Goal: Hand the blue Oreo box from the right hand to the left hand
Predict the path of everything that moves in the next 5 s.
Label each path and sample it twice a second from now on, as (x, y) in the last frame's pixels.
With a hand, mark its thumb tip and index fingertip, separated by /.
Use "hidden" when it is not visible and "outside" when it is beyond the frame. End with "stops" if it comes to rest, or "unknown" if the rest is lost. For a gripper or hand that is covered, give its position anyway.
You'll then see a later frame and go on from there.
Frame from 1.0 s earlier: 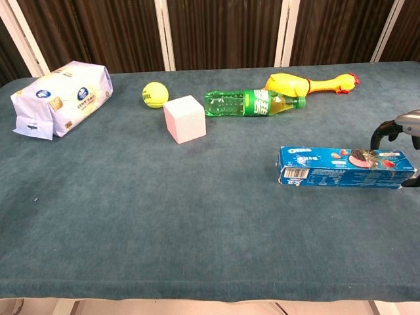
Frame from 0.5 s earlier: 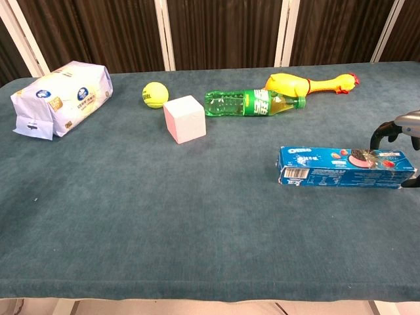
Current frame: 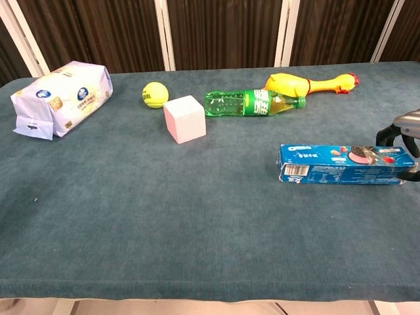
blue Oreo box: (346, 164) (322, 159) (254, 138) (170, 147) (113, 146) (98, 151) (90, 150) (73, 150) (40, 148) (18, 159) (14, 179)
left robot hand: outside outside outside (5, 173)/(47, 100) (35, 188)/(85, 112) (73, 190)/(117, 117) (71, 176)/(102, 121) (51, 173)/(81, 124) (19, 170)/(46, 126) (0, 181)/(19, 140) (0, 200)/(10, 161)
right robot hand: (398, 175)/(379, 147) (377, 161)/(359, 132) (319, 139)/(302, 104) (241, 146)/(226, 111) (188, 147)/(177, 112) (171, 142)/(164, 110) (170, 138)/(163, 106) (195, 141)/(164, 85) (276, 148)/(229, 62) (362, 158)/(310, 70) outside

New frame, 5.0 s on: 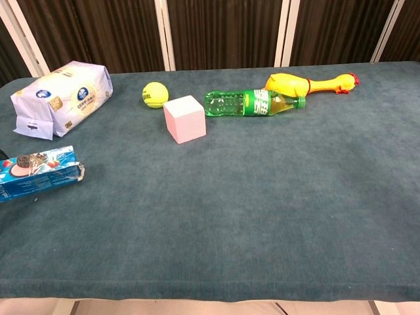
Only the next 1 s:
blue Oreo box: (14, 179) (24, 188) (26, 192)
left robot hand: (0, 200)/(10, 161) (0, 213)/(18, 140) outside

